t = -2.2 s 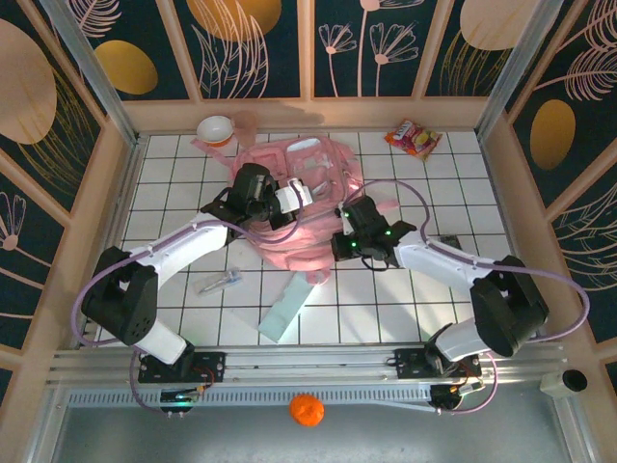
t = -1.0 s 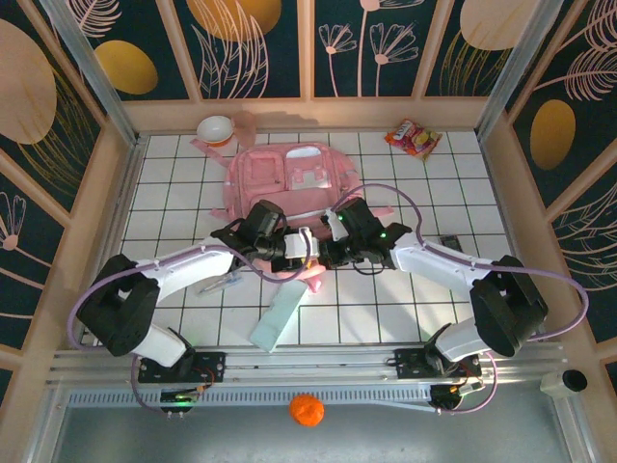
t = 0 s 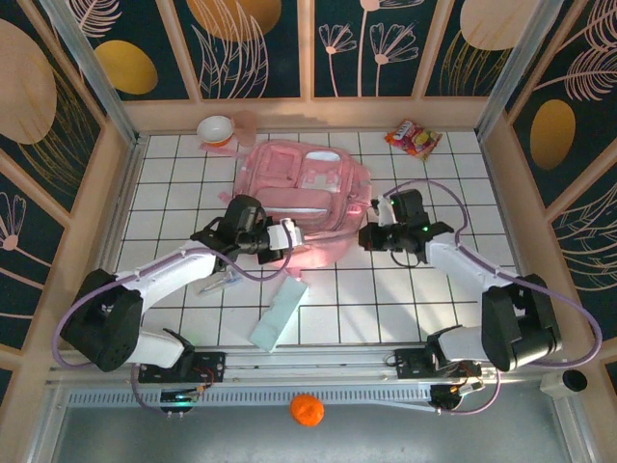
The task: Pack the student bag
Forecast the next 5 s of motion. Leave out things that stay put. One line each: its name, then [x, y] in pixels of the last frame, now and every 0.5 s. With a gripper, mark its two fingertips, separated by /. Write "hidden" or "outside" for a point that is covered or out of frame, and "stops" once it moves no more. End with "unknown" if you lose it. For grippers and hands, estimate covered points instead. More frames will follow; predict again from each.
pink backpack: [303, 204] [308, 201] [311, 201] [314, 201] [315, 202] [316, 204] stops
robot's left gripper: [295, 240]/[295, 240] [298, 214]/[302, 240] [316, 224]/[319, 244] [318, 232]/[318, 232] [317, 236]/[317, 236] [315, 238]/[315, 238] [316, 238]/[316, 238] [318, 234]/[320, 246] [298, 194]/[303, 222] [301, 218]/[296, 243] [300, 228]/[300, 228]
robot's right gripper: [359, 238]/[359, 238] [346, 247]/[346, 247] [344, 246]/[344, 246] [363, 232]/[363, 232] [383, 220]/[383, 220] [387, 213]/[387, 213] [387, 210]/[387, 210] [381, 209]/[387, 212] [378, 209]/[386, 210] [380, 210]/[388, 212] [381, 203]/[393, 205]

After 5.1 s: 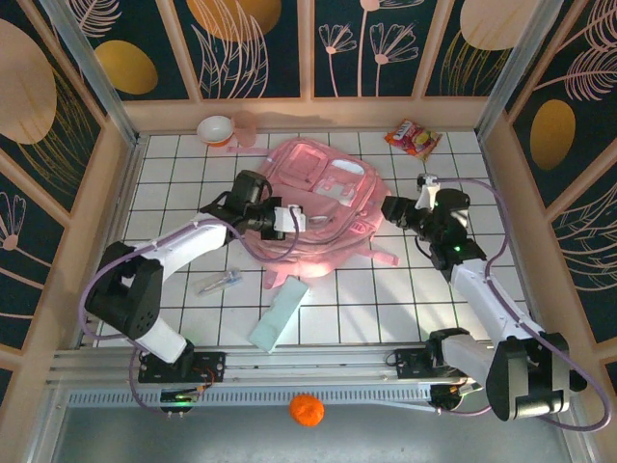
robot's left gripper: [300, 221]/[300, 221] [301, 211]/[301, 211] [302, 211]/[302, 211] [304, 208]/[304, 208] [306, 206]/[306, 206] [306, 206]/[306, 206] [302, 196]/[302, 196] [302, 192]/[302, 192] [305, 190]/[305, 190] [304, 195]/[304, 195] [305, 195]/[305, 195]
robot's right gripper: [384, 199]/[397, 201] [391, 186]/[408, 183] [380, 201]/[391, 190] [364, 217]/[370, 205] [361, 217]/[363, 211] [362, 213]/[362, 212] [361, 210]/[361, 210] [360, 205]/[360, 205] [362, 202]/[362, 202] [357, 214]/[358, 214] [354, 210]/[358, 211]

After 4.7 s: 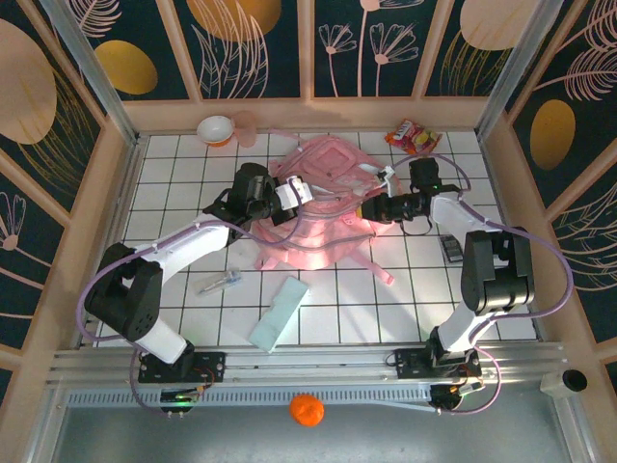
robot's left gripper: [305, 196]/[305, 196] [305, 194]/[305, 194] [305, 192]/[305, 192] [308, 193]/[308, 193] [308, 193]/[308, 193] [309, 193]/[309, 193] [315, 203]/[315, 203] [307, 207]/[307, 207] [306, 202]/[306, 202] stops
robot's right gripper: [355, 214]/[357, 215] [354, 210]/[357, 211] [357, 205]/[357, 205] [348, 209]/[348, 209] [341, 210]/[342, 211] [322, 219]/[322, 220] [327, 211]/[335, 209] [350, 210]/[364, 194] [341, 227]/[348, 209] [346, 226]/[352, 207] [346, 217]/[347, 213]

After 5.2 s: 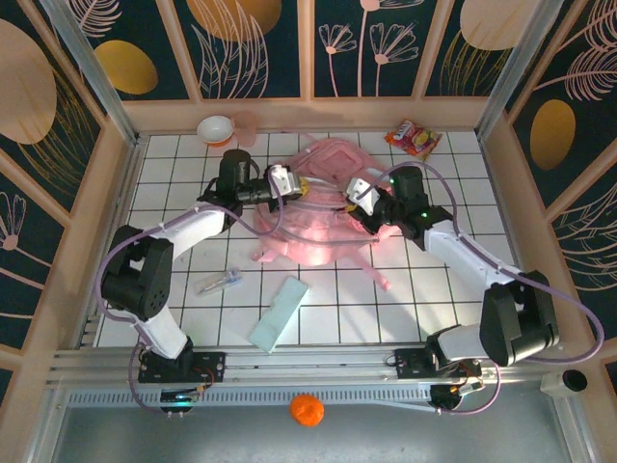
pink backpack: [325, 202] [335, 203] [336, 205] [338, 207] [341, 210] [345, 214] [347, 216] stops
robot's left gripper: [306, 185]/[306, 185] [292, 144]/[304, 159] [274, 170]/[288, 189] [295, 202]/[305, 223] [297, 194]/[309, 212] [296, 193]/[306, 204] [301, 202]/[301, 202] [290, 196]/[290, 196] [296, 204]/[305, 219] [291, 200]/[305, 218] [295, 199]/[309, 216]
robot's right gripper: [347, 208]/[347, 207] [340, 207]/[340, 207] [335, 208]/[335, 208] [328, 207]/[328, 207] [323, 210]/[323, 210] [322, 210]/[322, 210] [322, 211]/[322, 210] [326, 216]/[326, 216] stops

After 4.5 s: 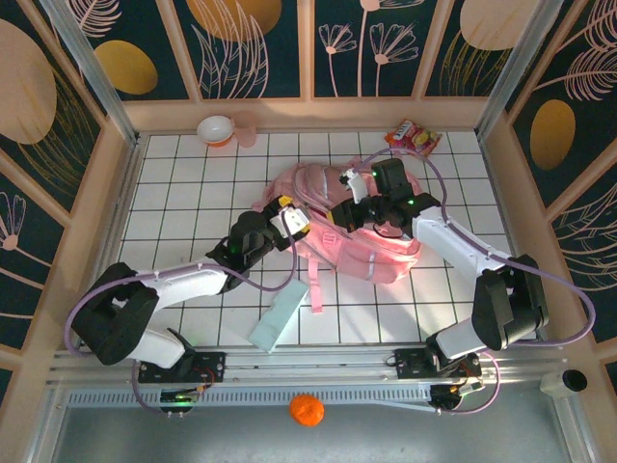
pink backpack: [349, 220] [349, 220] [349, 221] [349, 221] [349, 222] [351, 224] [355, 226] [359, 229] stops
robot's left gripper: [291, 200]/[305, 219] [295, 199]/[309, 216] [297, 199]/[311, 216] [299, 194]/[314, 210] [307, 197]/[312, 203] [311, 197]/[314, 201] [315, 203]/[315, 203] [315, 206]/[315, 207] [318, 204]/[321, 210] [321, 204]/[325, 214] [332, 210]/[335, 220]

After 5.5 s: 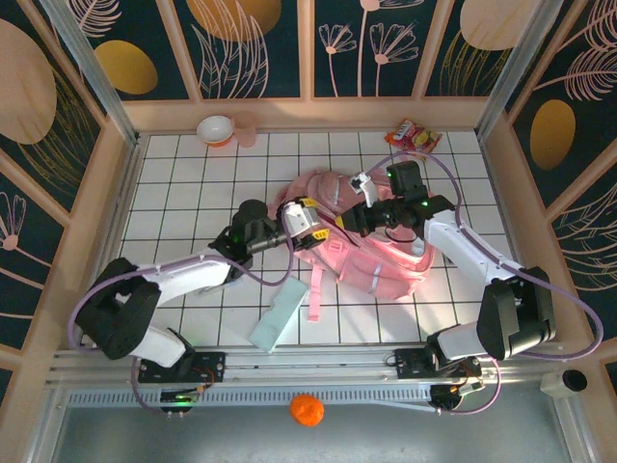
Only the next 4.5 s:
pink backpack: [360, 231] [359, 231] [359, 231] [359, 231] [362, 233] [365, 236] [368, 238] stops
robot's left gripper: [318, 206]/[328, 228] [299, 205]/[312, 229] [308, 206]/[316, 217] [311, 208]/[311, 209] [307, 210]/[308, 211] [315, 221]/[315, 222] [312, 222]/[313, 223] [311, 212]/[312, 213] stops
robot's right gripper: [337, 221]/[337, 221] [337, 219]/[337, 219] [336, 219]/[336, 219] [337, 218]/[337, 218] [343, 218]/[343, 218] [325, 222]/[335, 211] [322, 223]/[324, 220] [335, 225]/[335, 225] [342, 237]/[351, 225] [317, 240]/[329, 229]

